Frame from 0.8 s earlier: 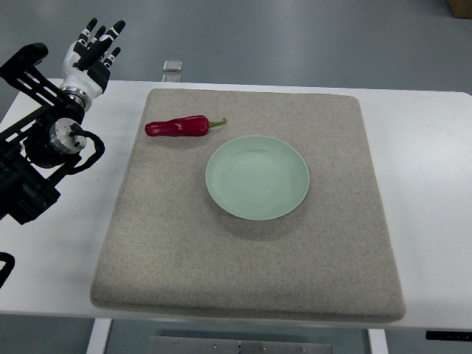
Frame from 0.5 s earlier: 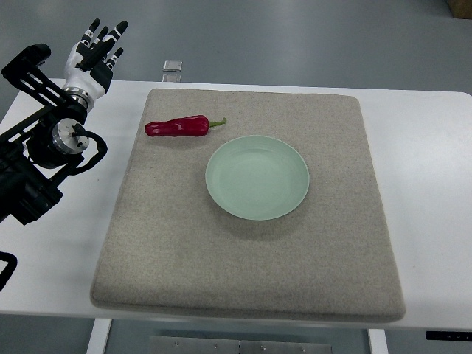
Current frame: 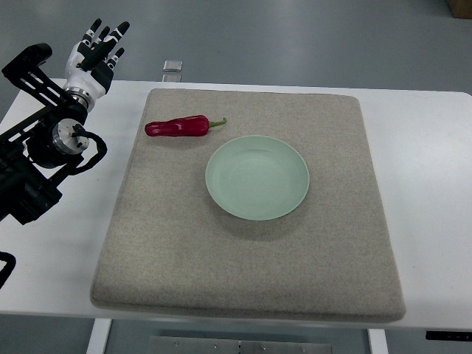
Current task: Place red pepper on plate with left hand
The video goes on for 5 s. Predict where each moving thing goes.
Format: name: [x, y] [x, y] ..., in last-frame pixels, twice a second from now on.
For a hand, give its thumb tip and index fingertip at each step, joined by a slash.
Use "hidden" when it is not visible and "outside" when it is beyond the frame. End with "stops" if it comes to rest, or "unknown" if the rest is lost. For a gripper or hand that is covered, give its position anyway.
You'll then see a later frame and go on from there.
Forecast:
red pepper: [181, 127] [181, 127] [181, 127] [181, 127] [181, 127] [181, 127] [181, 127] [181, 127] [181, 127] [182, 125] [191, 120]
black and white robot hand: [128, 24]/[100, 20] [158, 44]/[129, 24] [185, 79]/[165, 38] [200, 117]/[196, 61] [193, 137]/[203, 87] [192, 140]/[204, 97] [193, 139]/[204, 104] [193, 137]/[204, 112] [193, 137]/[203, 114] [193, 135]/[202, 114] [200, 130]/[208, 112]

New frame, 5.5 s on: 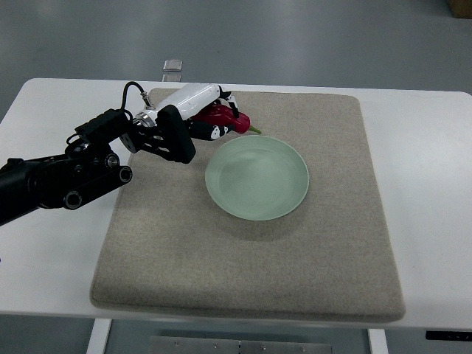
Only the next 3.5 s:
red pepper: [222, 117] [240, 135] [253, 155] [245, 183] [241, 190] stops
black and white robot hand: [233, 128]/[237, 116] [250, 146]/[255, 135] [263, 163]/[273, 147] [264, 177]/[289, 132] [261, 146]/[272, 81] [219, 85]/[195, 36] [187, 68]/[156, 37] [161, 62]/[128, 47]

